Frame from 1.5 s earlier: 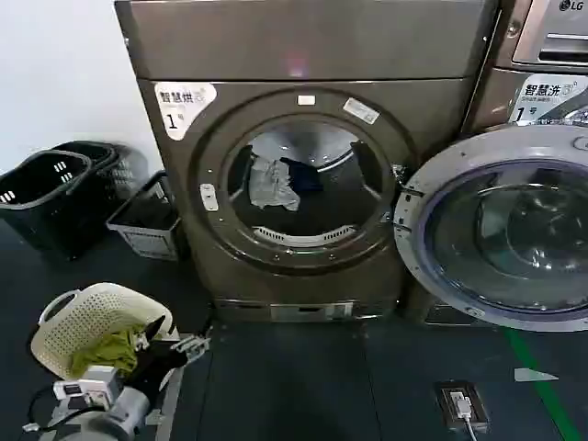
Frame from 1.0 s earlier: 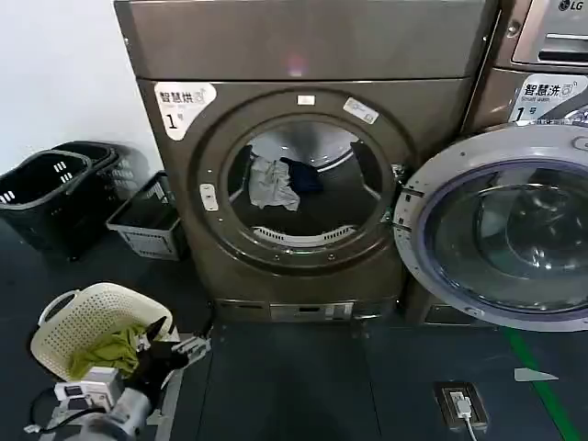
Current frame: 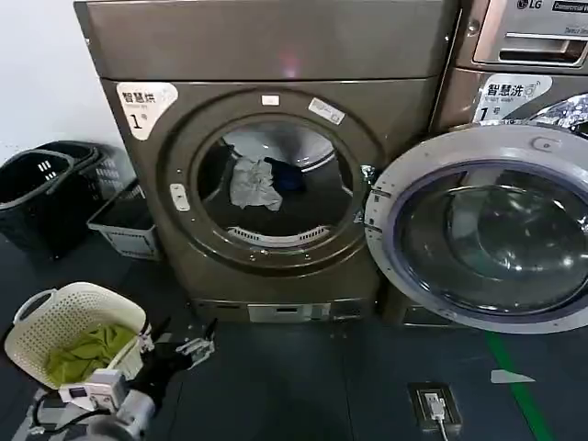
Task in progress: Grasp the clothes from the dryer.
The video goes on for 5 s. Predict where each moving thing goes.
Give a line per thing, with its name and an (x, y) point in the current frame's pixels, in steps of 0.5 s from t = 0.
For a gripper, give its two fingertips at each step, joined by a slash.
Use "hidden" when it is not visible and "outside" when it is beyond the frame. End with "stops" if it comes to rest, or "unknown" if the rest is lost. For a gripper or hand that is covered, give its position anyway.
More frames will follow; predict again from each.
light grey garment: (254, 184) (241, 184) (228, 185) (221, 186) (219, 188) (217, 191) (213, 198) (209, 206) (206, 216) (203, 226) (200, 237)
black two-finger gripper: (170, 317)/(216, 319) (173, 318)/(219, 320) (175, 319)/(221, 321) (177, 319)/(223, 320) (178, 317)/(225, 319) (179, 315)/(227, 317) (180, 314)/(227, 318) (181, 313)/(228, 317) (179, 309)/(227, 314) (178, 306)/(226, 311) (177, 303)/(225, 308)

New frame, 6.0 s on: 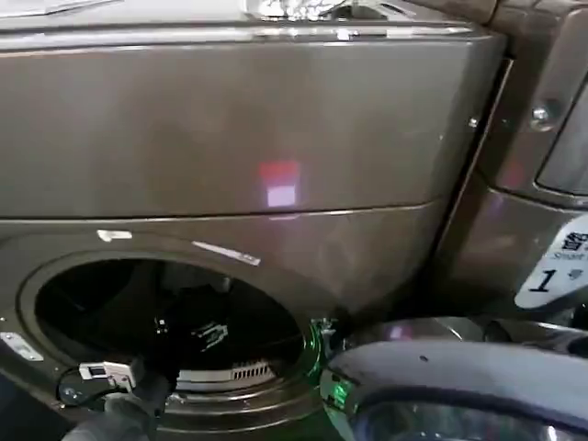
black two-finger gripper: (179, 298)/(228, 304) (181, 295)/(229, 301) (184, 278)/(230, 284) (184, 261)/(227, 267) (183, 249)/(224, 255) (181, 238)/(220, 243) (179, 232)/(217, 237) (177, 232)/(213, 237) (175, 233)/(210, 238) (174, 238)/(209, 243) (174, 246)/(209, 251)

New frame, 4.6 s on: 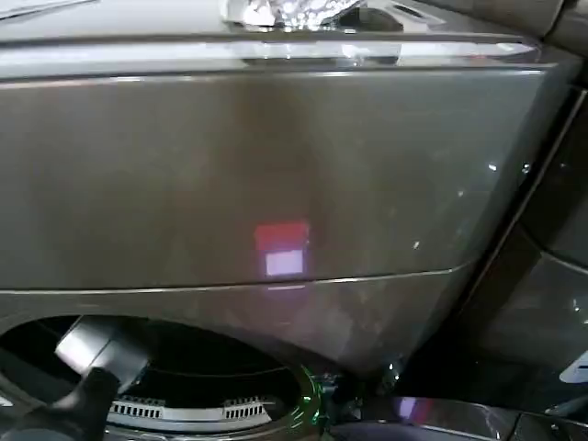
black two-finger gripper: (174, 240)/(209, 244) (175, 248)/(209, 253) (178, 255)/(211, 259) (185, 263)/(210, 266) (193, 264)/(200, 265) (193, 260)/(197, 261) (191, 252)/(195, 253) (192, 247)/(196, 248) (193, 242)/(196, 243) (196, 245)/(199, 246) (198, 248)/(201, 248)

